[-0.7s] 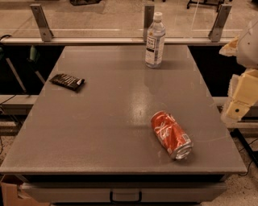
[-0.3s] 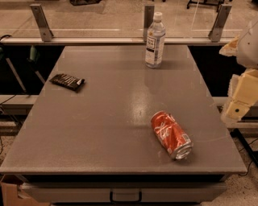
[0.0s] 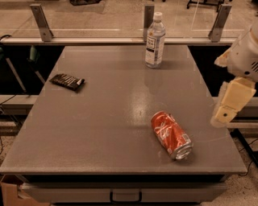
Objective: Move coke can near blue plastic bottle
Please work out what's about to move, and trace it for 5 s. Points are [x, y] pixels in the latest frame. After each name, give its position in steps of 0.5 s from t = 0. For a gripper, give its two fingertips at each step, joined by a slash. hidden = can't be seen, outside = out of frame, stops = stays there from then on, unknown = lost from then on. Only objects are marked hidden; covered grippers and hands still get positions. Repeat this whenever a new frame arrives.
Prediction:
red coke can: [172, 135] [172, 135] [172, 135] [172, 135] [172, 135] [175, 133] [182, 123] [188, 114] [186, 113] [183, 105] [183, 84]
robot gripper: [216, 124]/[216, 63] [195, 126]/[203, 74] [175, 133]/[192, 87] [158, 142]/[182, 99] [145, 148]/[174, 109] [151, 138]/[173, 114] [158, 124]/[178, 107] [162, 113]/[182, 97] [161, 110]/[181, 95] [160, 101]/[178, 87] [162, 79]/[179, 65]

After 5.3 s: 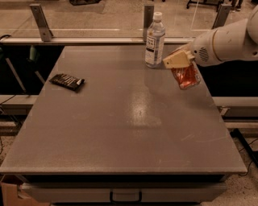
red coke can: [184, 69] [184, 63] [183, 56] [179, 50] [176, 49] [174, 52] [173, 53] [174, 54] [175, 54] [180, 56] [177, 56]
robot gripper: [165, 63]/[180, 50] [166, 56]/[180, 44] [166, 49]/[181, 37] [165, 43]/[177, 30] [163, 43]/[175, 30] [162, 46]/[174, 34] [162, 48]/[174, 36] [163, 49]/[175, 37] [164, 50]/[176, 38] [168, 59]/[188, 36] [172, 63]/[197, 36]

